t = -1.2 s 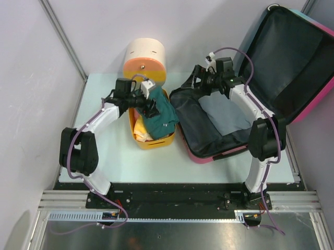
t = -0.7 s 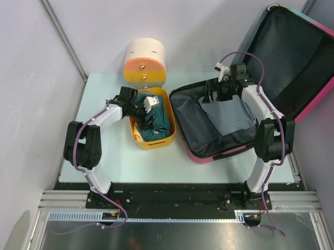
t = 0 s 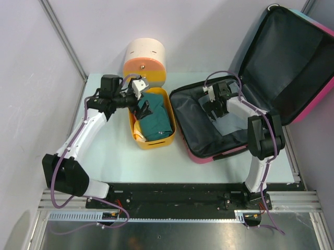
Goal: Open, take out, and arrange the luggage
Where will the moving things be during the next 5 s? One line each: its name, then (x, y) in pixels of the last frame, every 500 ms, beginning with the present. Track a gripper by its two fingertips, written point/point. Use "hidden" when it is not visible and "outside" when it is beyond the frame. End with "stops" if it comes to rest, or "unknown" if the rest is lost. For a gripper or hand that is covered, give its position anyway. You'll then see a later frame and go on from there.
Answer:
grey-blue folded cloth: (227, 111) (227, 110) (223, 105) (214, 97) (204, 90) (168, 103) (155, 115) (155, 114) (156, 114) (154, 114) (152, 116)
robot's left gripper: (144, 97)/(153, 111) (144, 102)/(153, 116) (144, 102)/(153, 116) (141, 103)/(150, 115) (141, 103)/(150, 114) (127, 102)/(138, 108) (118, 107)/(129, 110) (127, 106)/(137, 111) (129, 109)/(139, 111) (137, 103)/(137, 103) (136, 101)/(143, 103)
robot's right gripper: (214, 120)/(227, 112) (218, 117)/(223, 114) (221, 108)/(221, 108) (209, 90)/(210, 90) (203, 87)/(204, 87) (166, 101)/(166, 101) (141, 123)/(148, 119) (157, 99)/(166, 97) (174, 115)/(181, 113) (170, 123)/(170, 123) (168, 129)/(168, 129)

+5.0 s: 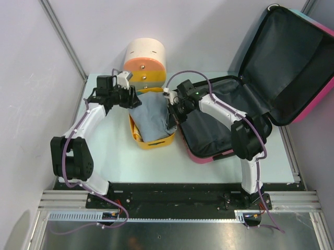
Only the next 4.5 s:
grey-blue folded cloth: (152, 116) (154, 116) (153, 117) (143, 116) (109, 108) (98, 105) (96, 102) (96, 94) (95, 79) (95, 79)
teal garment: hidden hidden hidden hidden hidden hidden (97, 102) (96, 94) (96, 79) (95, 79)
yellow plastic basket: (152, 119) (152, 119) (151, 119) (142, 117) (107, 110) (97, 107) (99, 107) (98, 99) (97, 83) (96, 83)
robot's left gripper: (135, 101)/(142, 103) (145, 106)/(154, 113) (156, 119)/(164, 127) (144, 120)/(149, 130) (108, 111)/(114, 121) (92, 93)/(104, 103) (96, 137)/(111, 135) (89, 115)/(103, 112) (91, 100)/(106, 98) (113, 80)/(130, 86)
robot's right gripper: (168, 129)/(168, 129) (164, 122)/(171, 119) (182, 98)/(193, 93) (185, 101)/(196, 95) (185, 101)/(196, 96) (184, 101)/(196, 96) (186, 102)/(199, 97) (193, 102)/(206, 97) (202, 98)/(216, 93) (230, 88)/(248, 87)

